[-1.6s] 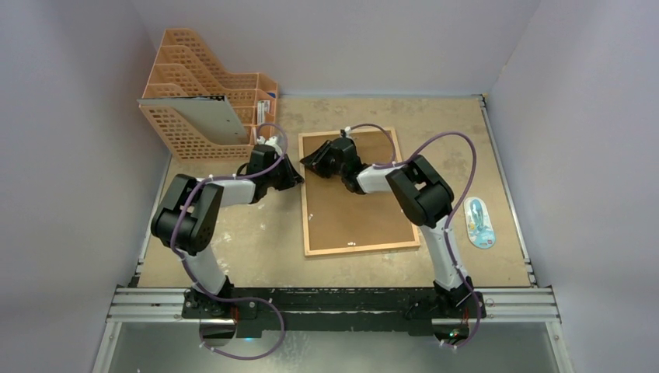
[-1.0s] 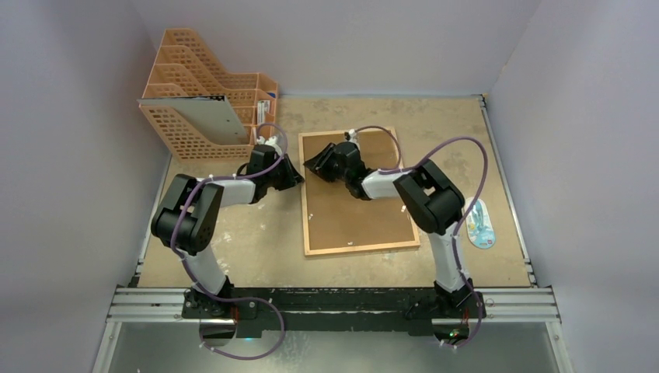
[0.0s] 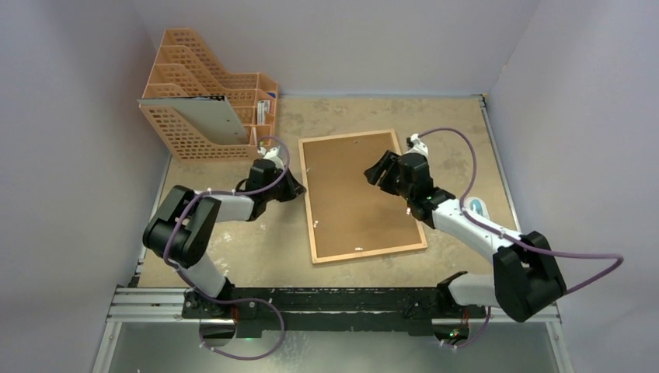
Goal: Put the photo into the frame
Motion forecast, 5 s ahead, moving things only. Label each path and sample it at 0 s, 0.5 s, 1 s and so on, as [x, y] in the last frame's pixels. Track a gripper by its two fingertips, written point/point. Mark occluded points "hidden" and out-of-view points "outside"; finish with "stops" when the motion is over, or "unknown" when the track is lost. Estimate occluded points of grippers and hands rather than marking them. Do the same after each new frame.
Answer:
robot's left gripper: [304, 191]/[305, 191] [305, 205]/[314, 203] [312, 205]/[315, 204] [311, 206]/[314, 205] [312, 206]/[315, 205] [312, 206]/[315, 205] [311, 205]/[314, 204] [310, 206]/[318, 204] [313, 204]/[321, 203] [302, 203]/[312, 201] [306, 205]/[317, 204]
robot's right gripper: [366, 172]/[379, 178] [321, 173]/[330, 176] [308, 172]/[315, 175] [310, 171]/[317, 175] [309, 171]/[315, 175] [310, 171]/[315, 175] [323, 160]/[333, 167] [404, 169]/[422, 183] [409, 193]/[425, 204] [393, 199]/[407, 207] [410, 187]/[432, 202]

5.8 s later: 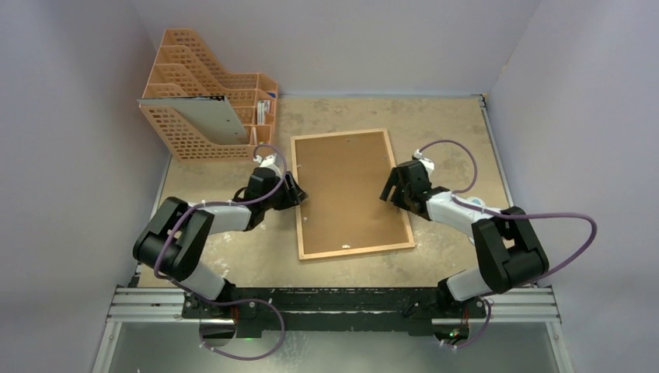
robot's left gripper: [295, 199]/[307, 196] [285, 206]/[299, 202] [285, 206]/[299, 203] [288, 206]/[301, 204] [290, 206]/[302, 204] [290, 207]/[303, 204] stops
robot's right gripper: [382, 196]/[402, 204] [387, 205]/[409, 216] [391, 209]/[407, 218] [397, 210]/[403, 214] [395, 211]/[401, 214] [392, 213]/[405, 220] [395, 215]/[402, 219] [396, 215]/[404, 220] [393, 215]/[408, 223] [395, 216]/[399, 218] [388, 189]/[405, 195]

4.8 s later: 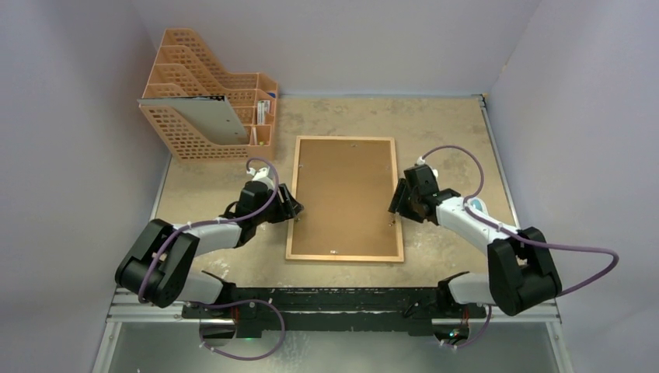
robot's right gripper: [391, 209]/[406, 214] [382, 171]/[400, 175] [387, 163]/[400, 168] [389, 164]/[397, 167] [392, 165]/[396, 166] [389, 158]/[402, 162] [356, 170]/[362, 172] [311, 213]/[314, 214] [301, 224]/[306, 226] [300, 218]/[307, 221] [300, 218]/[305, 220]

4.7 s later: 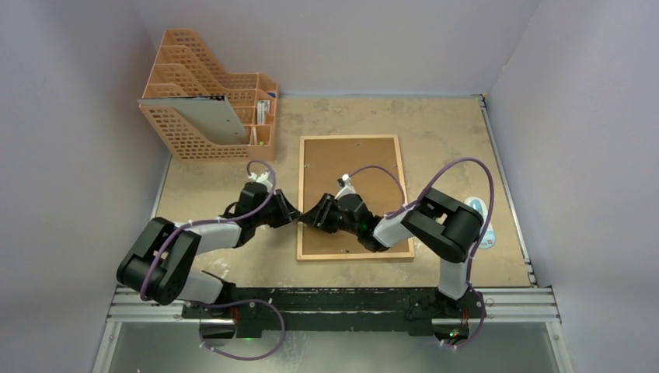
robot's left gripper: [299, 216]/[302, 215] [301, 215]/[304, 214] [299, 216]/[304, 214] [302, 209]/[308, 207] [303, 207]/[307, 206] [303, 207]/[307, 205] [303, 206]/[307, 204] [303, 207]/[307, 206] [301, 207]/[306, 205] [292, 215]/[304, 211] [297, 185]/[311, 181]
robot's right gripper: [300, 218]/[306, 220] [299, 218]/[304, 220] [306, 213]/[312, 215] [308, 220]/[312, 221] [306, 216]/[309, 218] [309, 214]/[313, 216] [306, 212]/[310, 214] [305, 212]/[308, 213] [316, 204]/[320, 205] [365, 189]/[377, 195] [387, 160]/[402, 168]

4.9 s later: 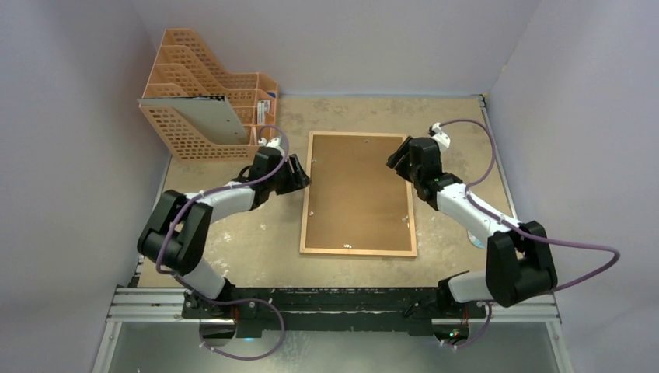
wooden picture frame: [358, 193] [358, 196] [361, 206] [364, 213] [364, 213] [364, 213] [364, 213] [364, 213] [367, 207] [374, 193] [365, 211]
blue and white blister pack: [479, 223] [479, 223] [479, 223] [479, 223] [479, 223] [479, 223] [479, 223] [479, 223] [483, 222] [496, 219] [497, 218]
robot's left gripper: [296, 185]/[310, 181] [306, 189]/[311, 188] [301, 214]/[305, 211] [299, 221]/[316, 215] [316, 148]/[336, 149] [330, 136]/[346, 143] [330, 146]/[345, 152] [330, 150]/[341, 155] [329, 156]/[333, 158] [307, 170]/[310, 171] [294, 206]/[298, 206]
robot's right gripper: [390, 158]/[404, 167] [363, 191]/[374, 193] [367, 202]/[377, 206] [383, 206]/[401, 214] [402, 213]/[424, 234] [414, 229]/[433, 253] [408, 236]/[426, 259] [408, 238]/[426, 259] [400, 217]/[419, 236] [383, 173]/[402, 186] [344, 183]/[358, 187]

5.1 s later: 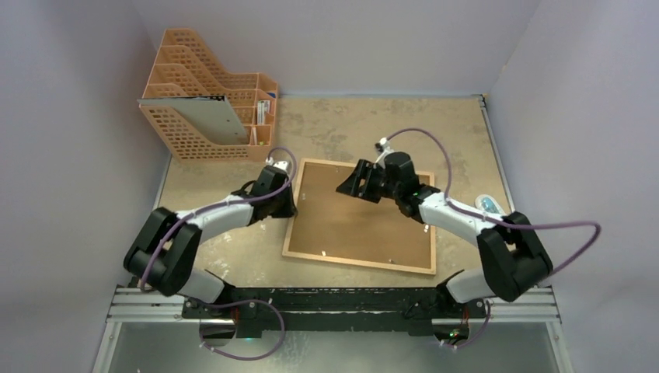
wooden picture frame: [364, 215] [358, 225] [358, 225] [359, 225] [359, 225] [359, 225] [359, 225] [359, 225] [359, 225] [352, 221] [341, 218]
robot's left gripper: [292, 211]/[296, 211] [278, 230]/[289, 228] [286, 229]/[290, 228] [286, 229]/[290, 228] [286, 229]/[290, 228] [286, 229]/[290, 228] [287, 229]/[290, 228] [284, 231]/[290, 230] [285, 228]/[289, 227] [274, 221]/[278, 220] [265, 221]/[269, 220]
robot's right gripper: [338, 189]/[351, 192] [307, 210]/[313, 212] [295, 207]/[301, 209] [290, 206]/[295, 208] [295, 205]/[301, 207] [292, 205]/[299, 207] [290, 204]/[296, 207] [297, 205]/[303, 207] [374, 169]/[392, 180] [407, 202]/[426, 215] [405, 217]/[422, 228]

